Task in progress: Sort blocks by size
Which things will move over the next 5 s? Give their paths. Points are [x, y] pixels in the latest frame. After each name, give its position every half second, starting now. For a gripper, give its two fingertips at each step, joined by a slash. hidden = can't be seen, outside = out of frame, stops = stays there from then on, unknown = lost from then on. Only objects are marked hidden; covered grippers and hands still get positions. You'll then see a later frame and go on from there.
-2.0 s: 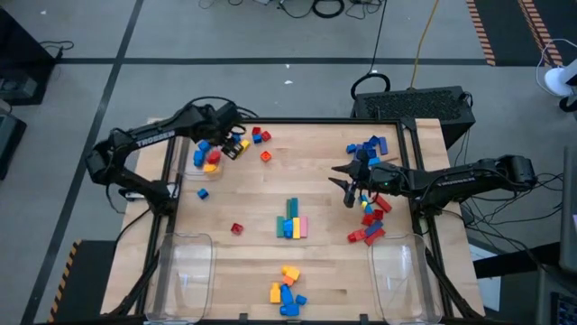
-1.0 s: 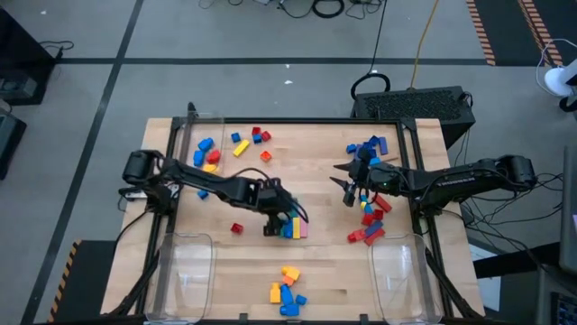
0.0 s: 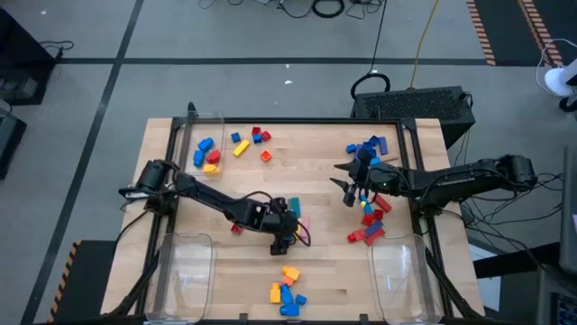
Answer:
blue studded block: hidden hidden hidden [299, 224] [300, 225] [301, 225] hidden hidden hidden hidden [191, 158]
long yellow block: [297, 227] [298, 227] [311, 228] [333, 231] [339, 232] stops
long pink block: [305, 227] [306, 227] [319, 224] [345, 219] [353, 218] stops
robot's left gripper: [290, 217]/[291, 239] [286, 221]/[286, 238] [288, 219]/[288, 235] [288, 199]/[290, 215] [299, 216]/[295, 232] [299, 216]/[295, 230] [298, 214]/[297, 222] [274, 174]/[277, 182] [221, 140]/[228, 145] [202, 151]/[209, 155] [201, 147]/[213, 154]

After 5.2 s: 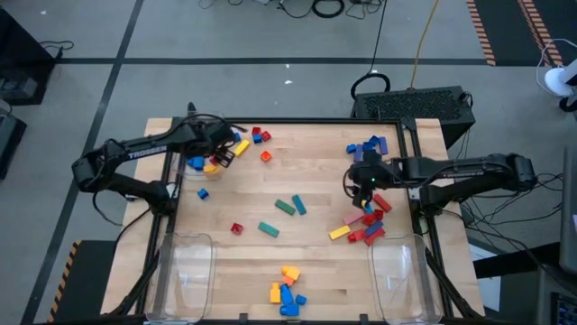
long pink block: [353, 218] [353, 218] [353, 218] [353, 218] [351, 217] [345, 214] stops
red studded block: [368, 218] [368, 218] [368, 218] hidden hidden hidden [319, 197] [312, 194] [301, 187] [281, 163] [264, 144]
robot's left gripper: [208, 142]/[220, 150] [247, 134]/[257, 144] [287, 155]/[291, 169] [298, 167]/[302, 181] [300, 174]/[302, 188] [300, 174]/[303, 188] [306, 186]/[305, 202] [305, 181]/[305, 202] [307, 185]/[307, 196] [300, 173]/[302, 182] [249, 137]/[255, 142]
robot's right gripper: [347, 188]/[350, 177] [366, 205]/[370, 196] [369, 217]/[372, 207] [368, 221]/[372, 211] [365, 219]/[367, 214] [345, 206]/[346, 201] [320, 197]/[320, 191] [309, 194]/[310, 188] [307, 193]/[307, 187] [321, 174]/[328, 161] [335, 174]/[344, 162]

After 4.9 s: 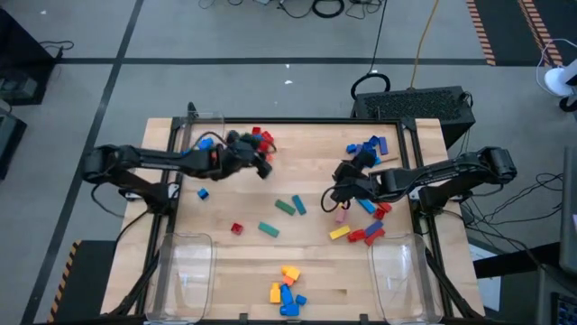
red studded block: [264, 144] hidden hidden hidden hidden [217, 135] stops
robot's left gripper: [261, 141]/[267, 147] [220, 133]/[228, 136] [212, 132]/[221, 135] [212, 132]/[227, 139] [240, 130]/[253, 142] [265, 144]/[274, 159] [275, 158]/[282, 174] [286, 173]/[291, 191] [290, 184]/[294, 202] [290, 184]/[294, 202] [298, 194]/[298, 214]
robot's right gripper: [333, 174]/[343, 162] [338, 175]/[347, 162] [339, 176]/[347, 164] [350, 191]/[357, 178] [354, 219]/[354, 204] [347, 227]/[346, 212] [349, 233]/[349, 218] [355, 238]/[356, 223] [358, 241]/[358, 226] [354, 235]/[354, 229] [317, 217]/[318, 210]

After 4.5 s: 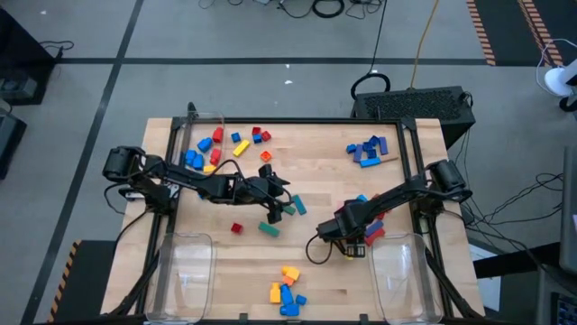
red studded block: hidden hidden [309, 212] [306, 208] [305, 207] [304, 204] [266, 165] hidden hidden hidden [210, 146]
robot's left gripper: [290, 184]/[294, 202] [298, 194]/[298, 214] [302, 200]/[301, 219] [305, 202]/[305, 216] [307, 201]/[307, 212] [306, 198]/[306, 205] [267, 160]/[271, 167] [212, 135]/[219, 138] [199, 135]/[208, 137] [204, 136]/[219, 143] [247, 168]/[253, 184]
robot's right gripper: [354, 235]/[354, 229] [317, 217]/[318, 210] [307, 216]/[308, 208] [302, 211]/[303, 203] [302, 211]/[303, 203] [304, 212]/[305, 201] [312, 209]/[317, 194] [308, 219]/[312, 205] [306, 226]/[307, 211] [306, 236]/[305, 220] [294, 258]/[292, 243]

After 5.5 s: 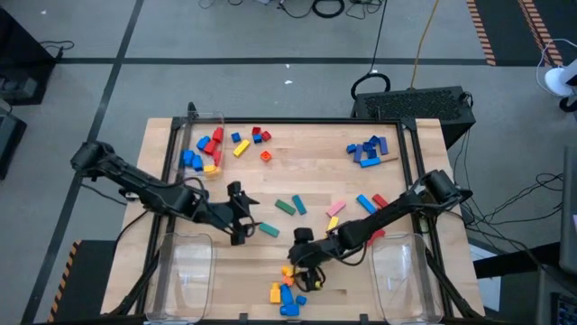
yellow studded block: [290, 272] [290, 272] [293, 255] [295, 242] [295, 242] [294, 241] [289, 238] [280, 237] [280, 235] [252, 199] hidden
robot's left gripper: [261, 204]/[262, 223] [263, 208]/[265, 226] [263, 207]/[265, 225] [262, 205]/[265, 224] [262, 205]/[265, 223] [264, 208]/[266, 227] [278, 225]/[276, 243] [281, 225]/[279, 244] [280, 230]/[279, 238] [254, 199]/[255, 207] [211, 151]/[217, 156]
robot's right gripper: [291, 276]/[288, 259] [293, 275]/[291, 258] [295, 247]/[296, 231] [292, 249]/[295, 234] [293, 250]/[298, 235] [294, 245]/[297, 235] [291, 240]/[292, 232] [280, 241]/[281, 233] [278, 241]/[280, 232] [283, 240]/[288, 226] [284, 241]/[287, 227]

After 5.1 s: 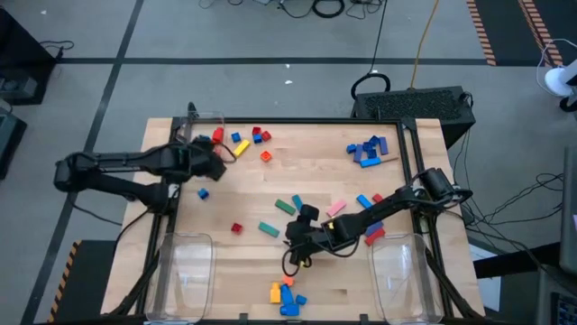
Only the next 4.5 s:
blue studded block: [286, 294] [286, 294] [286, 294] [286, 294] [286, 294] [286, 294] hidden hidden hidden [297, 255]
small orange cube: [288, 281] [288, 281] [288, 281] [288, 281] [288, 281] [288, 280] [288, 279] [290, 267] hidden hidden
robot's left gripper: [204, 146]/[211, 151] [196, 141]/[203, 146] [191, 138]/[201, 144] [216, 153]/[223, 160] [239, 193]/[240, 200] [253, 234]/[253, 242] [253, 257]/[252, 265] [254, 252]/[253, 259] [256, 242]/[256, 250] [261, 220]/[263, 227]
robot's right gripper: [284, 240]/[287, 227] [285, 242]/[289, 228] [288, 251]/[289, 237] [285, 269]/[284, 254] [292, 296]/[287, 281] [295, 304]/[290, 290] [286, 307]/[284, 302] [287, 286]/[286, 283] [294, 262]/[294, 259] [301, 251]/[307, 243]

